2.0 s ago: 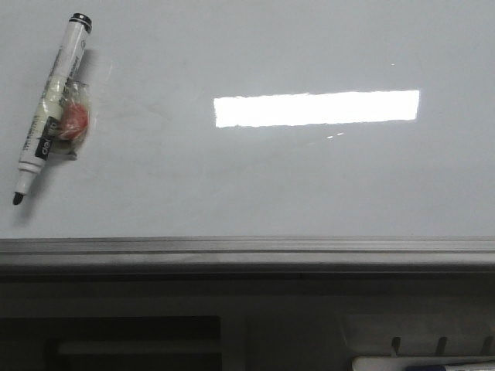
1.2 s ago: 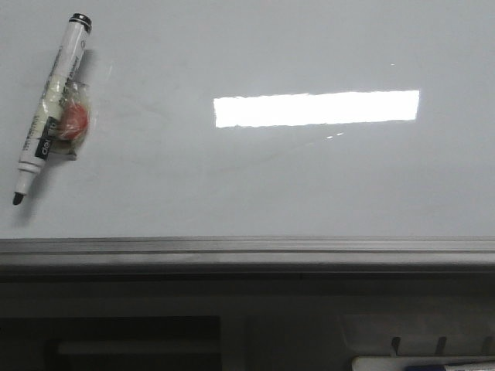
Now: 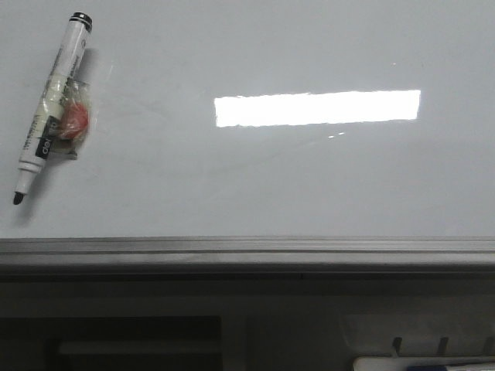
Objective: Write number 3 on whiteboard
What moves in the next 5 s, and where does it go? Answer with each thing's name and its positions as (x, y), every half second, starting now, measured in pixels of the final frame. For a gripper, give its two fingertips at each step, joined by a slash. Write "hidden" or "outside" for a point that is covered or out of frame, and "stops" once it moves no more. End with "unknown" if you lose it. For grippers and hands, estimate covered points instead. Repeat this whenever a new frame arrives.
black whiteboard marker with taped red magnet: (53, 108) (53, 108) (53, 108) (53, 108) (53, 108) (62, 110) (107, 117) (152, 125) (186, 133) (204, 145) (215, 156)
left gripper: outside outside outside outside outside (68, 154)/(9, 135) (93, 180)/(52, 153) (117, 205)/(96, 171) (136, 225)/(127, 184) (149, 236)/(140, 192) (161, 244)/(153, 202)
right gripper: outside outside outside outside outside outside outside outside outside (255, 178)/(296, 111) (202, 191)/(222, 154)

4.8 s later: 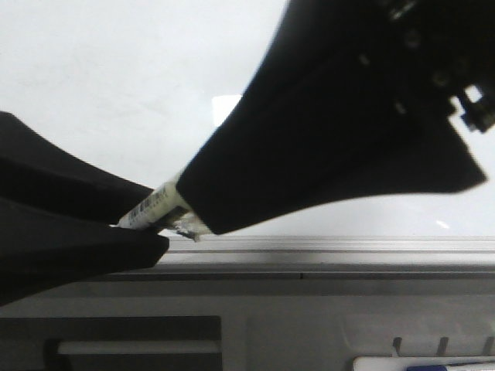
black whiteboard marker with taped red magnet: (217, 161) (213, 148) (201, 58) (215, 36) (230, 13) (242, 9) (253, 32) (303, 49) (252, 118) (271, 101) (265, 79)
left gripper: (161, 249)/(153, 206) (162, 237)/(153, 196) (141, 126)/(102, 56) (97, 92)/(69, 39) (53, 58)/(37, 22) (27, 37)/(17, 12) (27, 38)/(17, 12) (26, 37)/(16, 11) (27, 37)/(17, 11) (47, 68)/(37, 43) (151, 119)/(123, 73)
right gripper: (196, 209)/(220, 166) (211, 164)/(224, 135) (199, 53)/(213, 37) (222, 33)/(228, 23) (245, 12)/(242, 9) (261, 7)/(253, 4) (266, 25)/(256, 13) (314, 39)/(302, 23) (258, 111)/(245, 93) (286, 87)/(268, 67) (279, 66)/(262, 45)

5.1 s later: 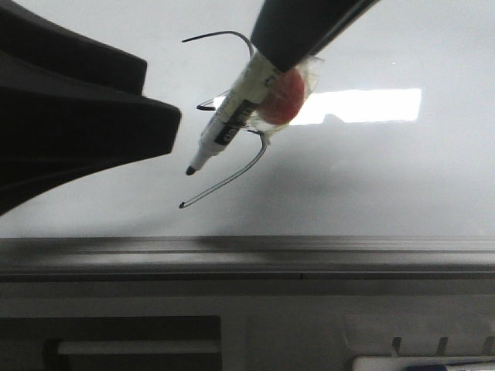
black whiteboard marker with taped red magnet: (261, 75) (236, 70) (224, 69) (194, 68) (100, 71) (72, 85) (76, 100) (80, 115) stops
left gripper: (176, 130)/(144, 79) (210, 153)/(178, 105) (210, 153)/(176, 111) (192, 147)/(155, 110) (120, 126)/(73, 82) (98, 132)/(62, 67) (106, 140)/(60, 76) (113, 148)/(58, 85) (94, 122)/(29, 151) outside outside
right gripper: (275, 63)/(258, 42) (249, 60)/(230, 37) (238, 57)/(218, 35) (229, 56)/(209, 32) outside outside outside outside outside outside outside

